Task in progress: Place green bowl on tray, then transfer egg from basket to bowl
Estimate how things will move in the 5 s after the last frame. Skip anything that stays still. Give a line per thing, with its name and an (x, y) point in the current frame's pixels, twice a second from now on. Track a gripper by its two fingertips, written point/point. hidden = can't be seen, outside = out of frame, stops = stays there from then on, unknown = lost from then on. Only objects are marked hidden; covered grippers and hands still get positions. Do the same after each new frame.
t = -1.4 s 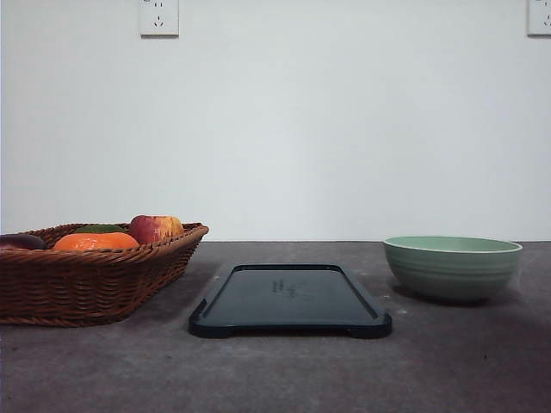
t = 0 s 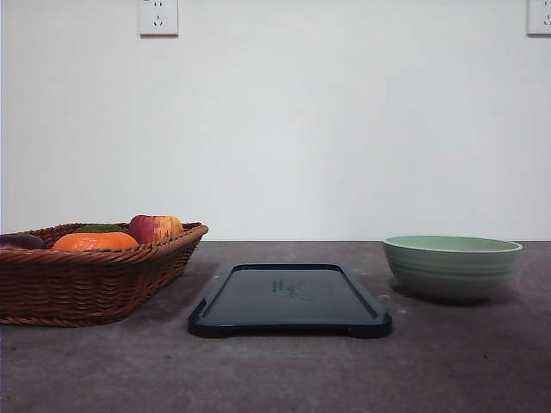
green bowl: (453, 268) (453, 268) (453, 268) (453, 268) (453, 268) (453, 268) (453, 268) (435, 251) (406, 221) (376, 192) (330, 207)
robot's right gripper: outside outside outside outside outside (526, 168)/outside (493, 229)/(527, 234) (500, 265)/(516, 267) (510, 260)/(510, 260) (466, 185)/(466, 185) (327, 179)/(327, 179)

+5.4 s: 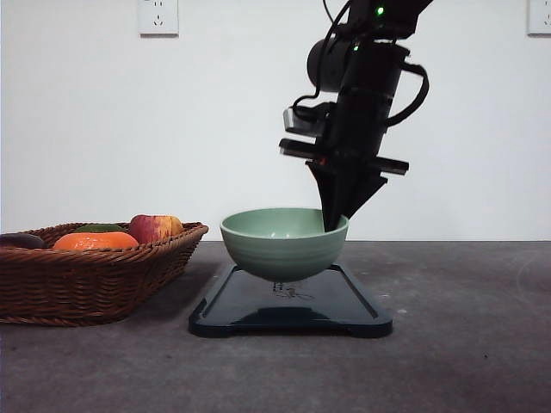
green bowl: (284, 244) (285, 253) (285, 263) stops
robot's left gripper: outside outside outside outside outside outside (33, 108)/(70, 94) (93, 220)/(124, 215) (94, 272)/(125, 270) (101, 272)/(123, 270) (103, 272)/(120, 270)
robot's right gripper: (321, 238)/(321, 238) (315, 253)/(325, 253) (316, 246)/(326, 247) (324, 195)/(335, 197) (414, 208)/(427, 209) (465, 169)/(478, 171) (466, 172)/(480, 174) stops

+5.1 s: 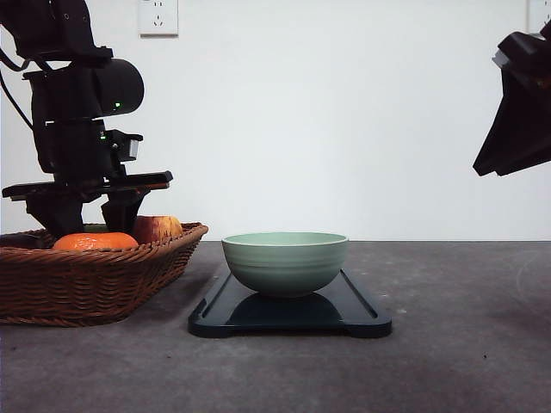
brown egg: hidden hidden hidden hidden hidden (122, 198) (221, 167) (278, 195) (284, 244) hidden hidden
robot's left gripper: (102, 272)/(118, 271) (97, 270)/(131, 268) (105, 267)/(130, 265) (107, 267)/(127, 266) (103, 265)/(122, 263) (121, 205)/(140, 202) (220, 170)/(237, 163) (281, 191)/(299, 185) (291, 248)/(310, 246) (292, 263)/(311, 261) (280, 272)/(314, 269)

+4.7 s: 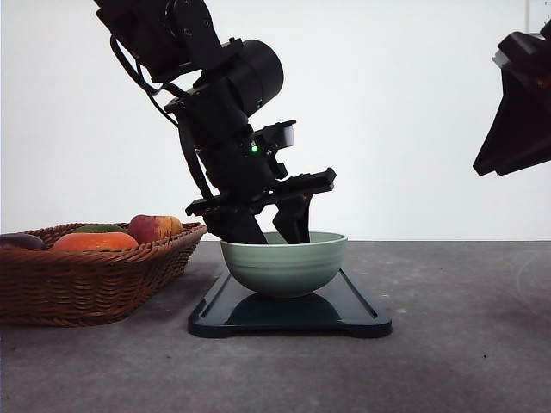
robot's left gripper: (287, 268)/(316, 265) (279, 230)/(313, 225) (227, 142)/(260, 131) (76, 164)/(112, 156) (7, 163)/(11, 162) (10, 161)/(12, 160) outside outside stops
robot's right gripper: (470, 173)/(484, 174) (470, 173)/(484, 174) (470, 172)/(483, 174) (470, 173)/(484, 174) (476, 175)/(477, 175) (473, 173)/(473, 173) (472, 172)/(473, 172) (471, 171)/(472, 171) (471, 171)/(472, 171) (493, 128)/(493, 128) outside

